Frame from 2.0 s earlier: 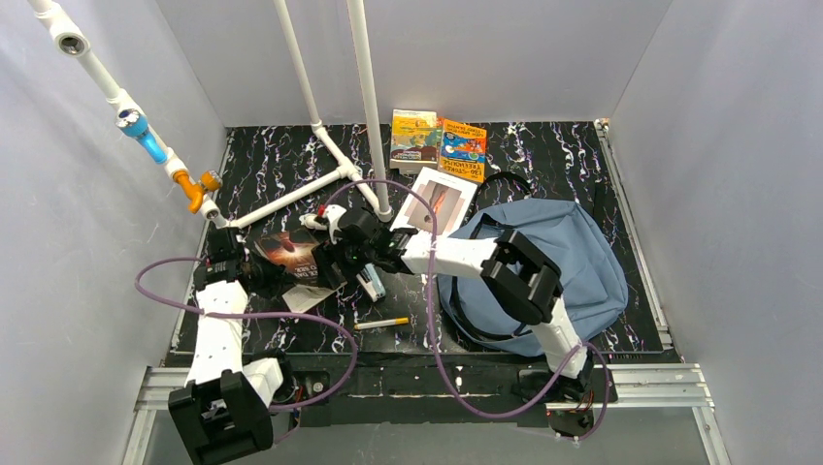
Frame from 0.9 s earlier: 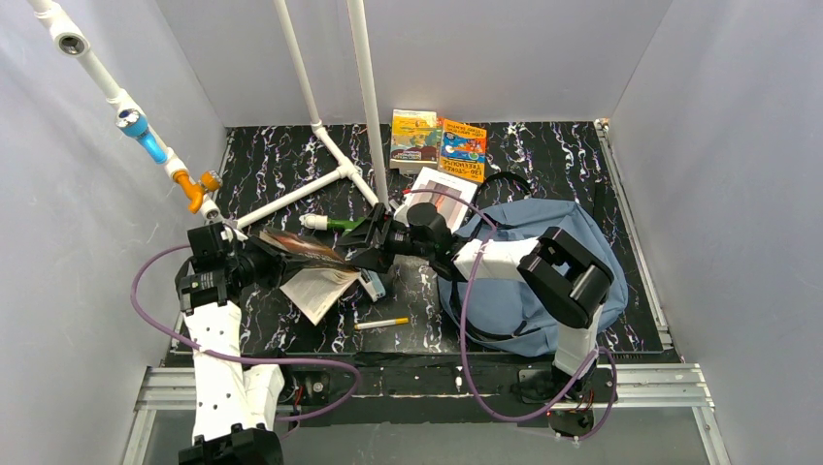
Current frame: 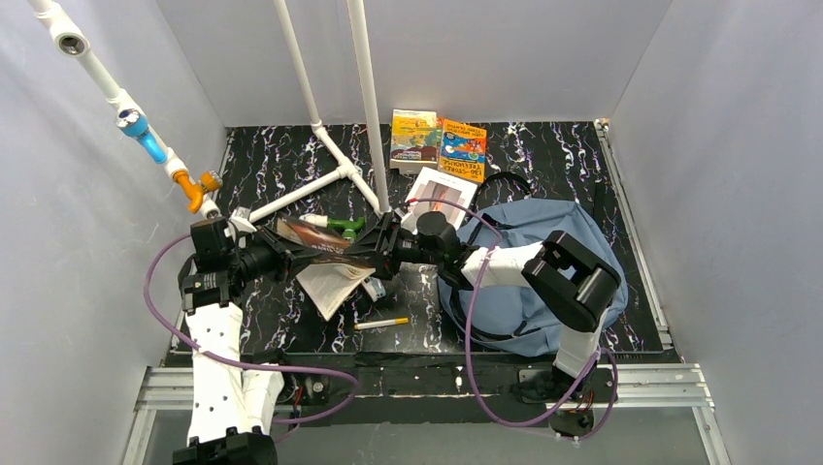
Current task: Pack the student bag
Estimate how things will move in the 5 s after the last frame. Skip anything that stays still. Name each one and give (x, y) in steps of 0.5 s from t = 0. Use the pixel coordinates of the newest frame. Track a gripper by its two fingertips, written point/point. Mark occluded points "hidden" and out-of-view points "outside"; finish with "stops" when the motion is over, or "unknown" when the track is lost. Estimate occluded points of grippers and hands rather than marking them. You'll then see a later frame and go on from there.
dark paperback book: (324, 254) (341, 238) (417, 214) (446, 193) (452, 170) (453, 164) (449, 167) (397, 190) (361, 238) (331, 279) (340, 283)
robot's left gripper: (319, 252)/(319, 251) (320, 260)/(329, 246) (307, 264)/(326, 251) (385, 247)/(398, 246) (424, 217)/(445, 216) (435, 195)/(444, 191) (444, 195)/(445, 195) (378, 214)/(379, 214) (311, 265)/(312, 265) (322, 289)/(324, 289) (326, 293)/(327, 293)
robot's right gripper: (344, 251)/(353, 269) (354, 253)/(355, 256) (425, 235)/(429, 235) (453, 213)/(456, 215) (458, 187)/(458, 190) (458, 193)/(457, 196) (455, 191)/(454, 195) (458, 234)/(491, 242) (472, 280)/(510, 270) (450, 314)/(480, 299) (452, 303)/(484, 290)

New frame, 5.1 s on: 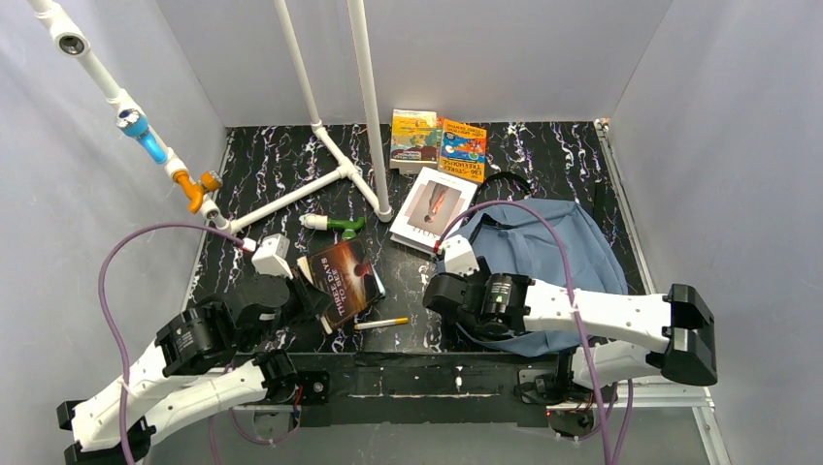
dark paperback book: (341, 284) (346, 290) (410, 287) (432, 272) (455, 269) hidden hidden hidden hidden hidden hidden
blue backpack: (532, 276) (532, 276) (508, 285) (501, 288) (501, 287) (502, 286) (504, 287) (508, 288) (512, 290) stops
robot's left gripper: (333, 295)/(334, 295) (338, 302)/(339, 301) (395, 297)/(396, 297) (421, 278)/(422, 278) (453, 275)/(454, 274) (474, 272)/(475, 271) (504, 282)/(504, 282) (488, 292)/(511, 287) (433, 276)/(465, 277) (369, 272)/(401, 277) (370, 277)/(404, 276)
robot's right gripper: (454, 302)/(481, 291) (468, 294)/(475, 291) (479, 269)/(479, 269) (481, 274)/(481, 274) (478, 273)/(478, 273) (473, 273)/(474, 272) (472, 271)/(472, 271) (507, 273)/(507, 273) (508, 281)/(510, 280) (505, 299)/(515, 302) (475, 267)/(513, 267)

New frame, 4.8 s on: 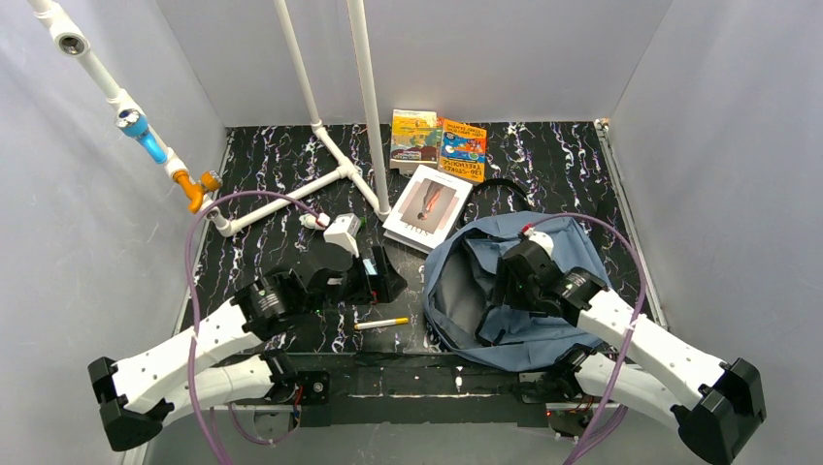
orange and blue book: (463, 150) (463, 150) (463, 150) (459, 149) (451, 146) (448, 146) (446, 145) (443, 144) (441, 143) (438, 143) (456, 150)
yellow book: (414, 140) (414, 140) (414, 140) (411, 140) (405, 140) (402, 140) (399, 140) (397, 141) stops
robot's right gripper: (493, 296)/(521, 301) (460, 224)/(497, 223) (466, 168)/(490, 180) (468, 148)/(481, 166) (467, 142)/(472, 161) (463, 150)/(471, 168) (456, 151)/(465, 168) (452, 136)/(456, 153) (456, 147)/(466, 164) (452, 157)/(460, 173) (457, 161)/(458, 166)

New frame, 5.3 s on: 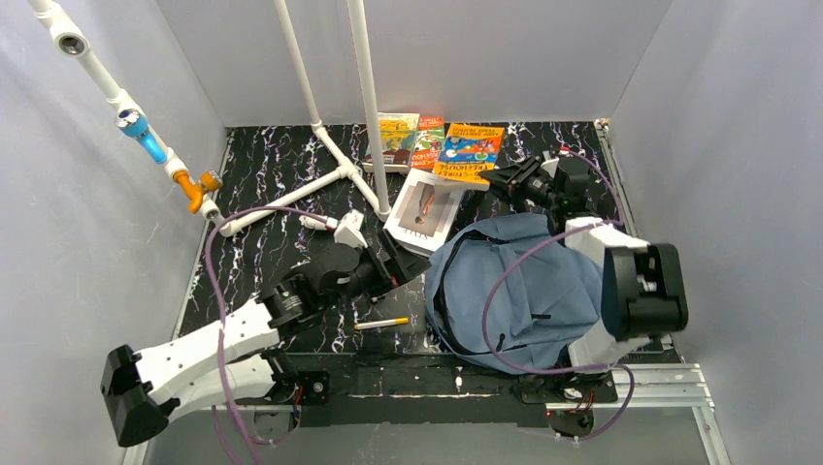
orange and blue book: (468, 154) (454, 188) (455, 195) (464, 195) (467, 200) (468, 201) (451, 213) (446, 221) (447, 225) (447, 228) (370, 229)
robot's left gripper: (404, 271)/(429, 262) (443, 244)/(461, 233) (451, 240)/(466, 228) (458, 234)/(468, 221) (456, 228)/(461, 220) (459, 225)/(460, 224) (431, 247)/(432, 246) (431, 255)/(431, 254) (431, 252)/(434, 247) (424, 249)/(425, 249) (344, 241)/(347, 240)
robot's right gripper: (482, 173)/(482, 179) (472, 210)/(472, 216) (469, 219)/(469, 226) (474, 219)/(473, 226) (478, 224)/(477, 230) (479, 228)/(479, 235) (468, 227)/(477, 242) (465, 220)/(467, 231) (471, 232)/(470, 238) (466, 228)/(476, 244) (479, 270)/(510, 271)

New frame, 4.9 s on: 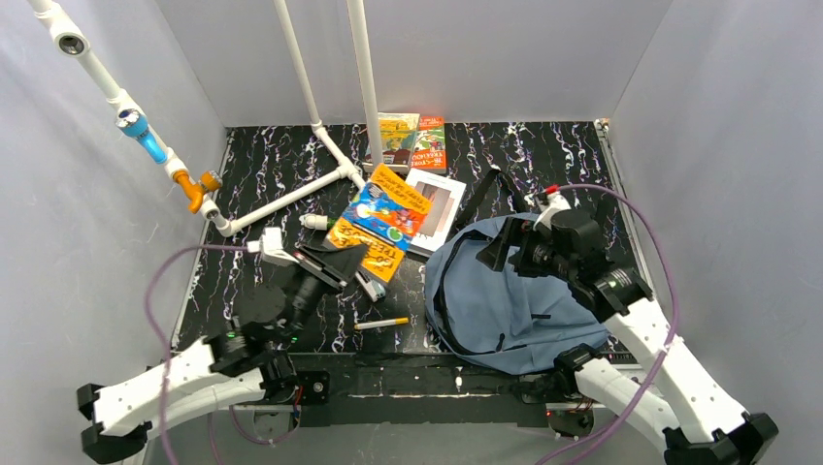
orange and blue book: (378, 224) (350, 252) (381, 277) (437, 291) (473, 278) (494, 272) hidden hidden hidden hidden hidden
blue backpack: (518, 292) (518, 292) (518, 291) (518, 289) (515, 289) (513, 289) (514, 289) (511, 291) (508, 293) (504, 296) (502, 298)
robot's left gripper: (364, 244)/(367, 243) (338, 269)/(343, 269) (343, 277)/(348, 276) (373, 285)/(378, 285) (435, 291)/(438, 290) (476, 273)/(479, 272) (511, 271)/(514, 270) (487, 283)/(512, 270) (451, 282)/(484, 276) (372, 255)/(402, 257) (340, 261)/(373, 263)
robot's right gripper: (478, 255)/(508, 260) (448, 313)/(481, 298) (443, 302)/(467, 291) (471, 270)/(472, 270) (490, 264)/(491, 264) (485, 264)/(485, 264) (483, 265)/(483, 264) (486, 264)/(486, 264) (487, 269)/(488, 269) (442, 297)/(452, 291) (405, 259)/(434, 254)

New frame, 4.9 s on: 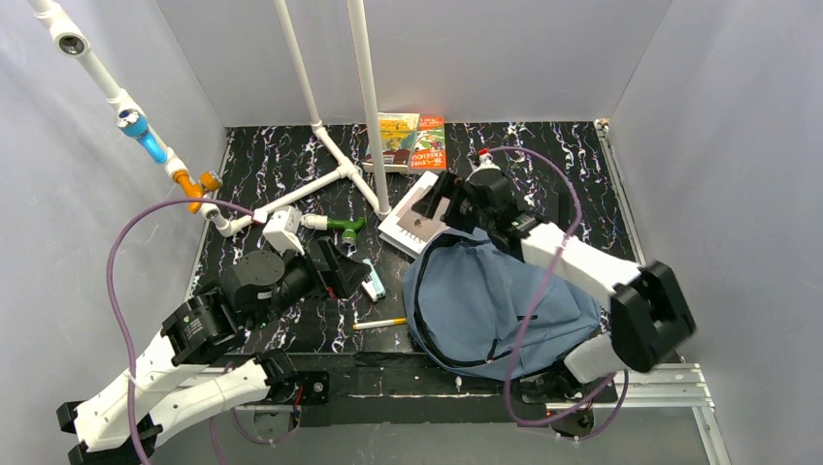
yellow book: (391, 141) (391, 141) (391, 141) (391, 141) (391, 141) (391, 142) (445, 138) (439, 176) (434, 190) (429, 183) (430, 172)
robot's left gripper: (338, 262)/(371, 265) (331, 264)/(362, 267) (329, 262)/(361, 267) (328, 260)/(361, 266) (331, 259)/(363, 265) (335, 258)/(366, 264) (355, 258)/(386, 264) (369, 262)/(399, 266) (369, 263)/(398, 267) (371, 263)/(400, 267) (374, 262)/(403, 258)
robot's right gripper: (413, 206)/(440, 218) (393, 158)/(412, 175) (398, 152)/(417, 171) (395, 151)/(412, 168) (397, 156)/(408, 168) (408, 165)/(409, 167) (462, 164)/(464, 168) (459, 211)/(461, 214) (449, 206)/(454, 216) (433, 198)/(437, 205) (440, 191)/(442, 197)

